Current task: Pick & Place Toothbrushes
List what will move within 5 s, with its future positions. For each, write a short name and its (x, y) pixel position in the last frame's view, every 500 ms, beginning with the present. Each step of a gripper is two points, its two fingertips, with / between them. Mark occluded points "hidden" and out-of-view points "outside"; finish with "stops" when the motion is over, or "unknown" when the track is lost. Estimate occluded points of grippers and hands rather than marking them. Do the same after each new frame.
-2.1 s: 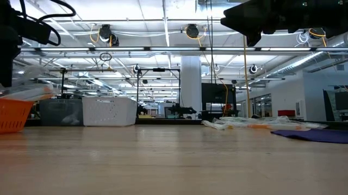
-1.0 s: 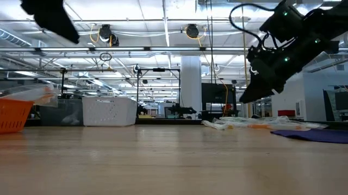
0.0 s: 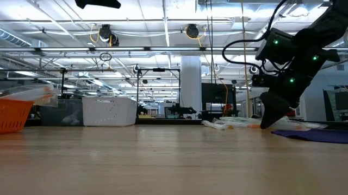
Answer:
wrapped orange toothbrush: (265, 126) (264, 124) (250, 96) (240, 54) (232, 20) (233, 18) (234, 15) (235, 16) (235, 16) (235, 18) (202, 24)
robot's left gripper: (121, 5)/outside (121, 6)/outside (121, 6)/outside (128, 12)/(129, 5) (163, 3)/outside (195, 2)/outside outside outside outside outside (209, 5)/(209, 4)
robot's right gripper: (262, 127)/(265, 126) (264, 129)/(264, 129) (235, 95)/(235, 95) (220, 36)/(220, 37) (223, 14)/(223, 15) (224, 11)/(224, 12) (225, 8)/(225, 9) (225, 8)/(225, 9) (225, 10)/(225, 10) (225, 9)/(224, 12) (226, 14)/(224, 18)

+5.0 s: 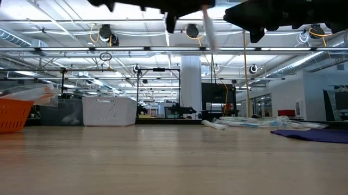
wrapped orange toothbrush: (208, 23) (122, 33) (65, 31) (36, 33) (18, 47) (8, 70) (14, 84) (17, 91) stops
robot's left gripper: (213, 1)/(213, 1) (134, 21)/(134, 20) (76, 36)/(76, 36) (40, 43)/(40, 42) outside outside outside outside (39, 66)/(40, 66) (86, 43)/(88, 38) (102, 41)/(107, 37)
robot's right gripper: (226, 14)/(224, 18) (226, 14)/(224, 18) (226, 14)/(224, 18) (226, 14)/(224, 18) (226, 15)/(224, 18) (226, 15)/(224, 19) (226, 15)/(224, 19) (223, 41)/(223, 43) (239, 93)/(241, 93) (264, 118)/(267, 118) (264, 124)/(266, 124)

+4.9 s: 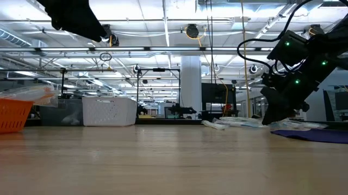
wrapped blue toothbrush: (253, 124) (257, 123) (259, 123) (241, 110) (215, 70) (208, 25) (211, 8) (215, 2) (214, 4) (213, 21) (177, 36)
robot's left gripper: (102, 40)/(106, 36) (103, 42)/(108, 38) (103, 42)/(108, 38) (103, 42)/(108, 38) (111, 33)/(117, 27) (149, 19)/(157, 10) (185, 5)/outside (193, 1)/outside outside (195, 0)/outside (182, 12)/(182, 12)
robot's right gripper: (263, 124)/(266, 124) (269, 127)/(272, 127) (273, 128)/(273, 128) (248, 108)/(248, 108) (223, 67)/(223, 67) (223, 21)/(223, 21) (229, 1)/(229, 1) (229, 1)/(229, 1) (229, 4)/(229, 4) (229, 1)/(229, 2) (227, 20)/(226, 27)

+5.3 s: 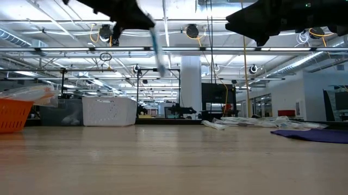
wrapped blue toothbrush: (156, 45) (98, 53) (83, 69) (76, 85) (75, 97) (74, 99) (73, 105) (72, 111) (72, 115) stops
robot's left gripper: (154, 27)/(154, 26) (101, 38)/(101, 38) (85, 49)/(85, 49) (78, 67)/(78, 67) (77, 80)/(78, 80) (72, 81)/(80, 80) (68, 80)/(80, 79) (69, 78)/(83, 78) (91, 79)/(100, 75) (120, 63)/(124, 54) (138, 70)/(142, 62)
robot's right gripper: (227, 20)/(226, 27) (227, 21)/(226, 27) (227, 21)/(226, 27) (227, 21)/(226, 27) (226, 24)/(225, 30) (226, 23)/(225, 30) (225, 24)/(225, 30) (221, 44)/(223, 48) (231, 83)/(236, 84) (255, 104)/(261, 103) (265, 114)/(272, 113)

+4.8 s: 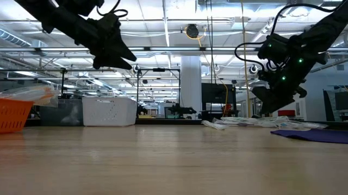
wrapped green toothbrush: (266, 120) (267, 120) (267, 120) (266, 119) (264, 117) (247, 96) (220, 62) (192, 28) (188, 24) stops
robot's left gripper: (132, 67)/(136, 60) (141, 75)/(145, 68) (141, 78)/(146, 71) (142, 78)/(145, 70) (142, 77)/(145, 70) (144, 73)/(149, 65) (156, 44)/(159, 32) (158, 22)/(160, 8) (163, 24)/(166, 10) (170, 16)/(173, 2) (177, 8)/(178, 6)
robot's right gripper: (263, 112)/(269, 111) (270, 117)/(277, 116) (272, 116)/(278, 114) (278, 121)/(283, 119) (280, 121)/(281, 121) (253, 98)/(253, 98) (223, 49)/(223, 49) (210, 38)/(210, 38) (205, 36)/(205, 36) stops

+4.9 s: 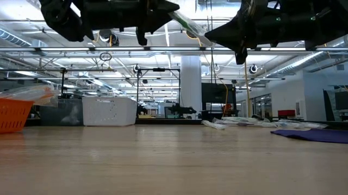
wrapped green toothbrush: (188, 24) (189, 27) (158, 44) (116, 66) (107, 83) (106, 92) (105, 99) (104, 100) hidden hidden hidden
robot's left gripper: (176, 12)/(178, 5) (178, 11)/(179, 11) (158, 28)/(158, 27) (120, 52)/(121, 52) (112, 69)/(112, 69) (113, 85)/(113, 85) (114, 91)/(115, 91) (109, 90)/(117, 91) (114, 90)/(126, 90) (151, 74)/(159, 68) (155, 62)/(161, 53)
robot's right gripper: (205, 37)/(205, 37) (205, 41)/(205, 41) (205, 45)/(206, 52) (205, 45)/(206, 52) (205, 45)/(206, 52) (205, 46)/(206, 53) (206, 50)/(207, 56) (206, 50)/(207, 56) (206, 53)/(207, 59) (207, 70)/(210, 74) (228, 103)/(234, 104)

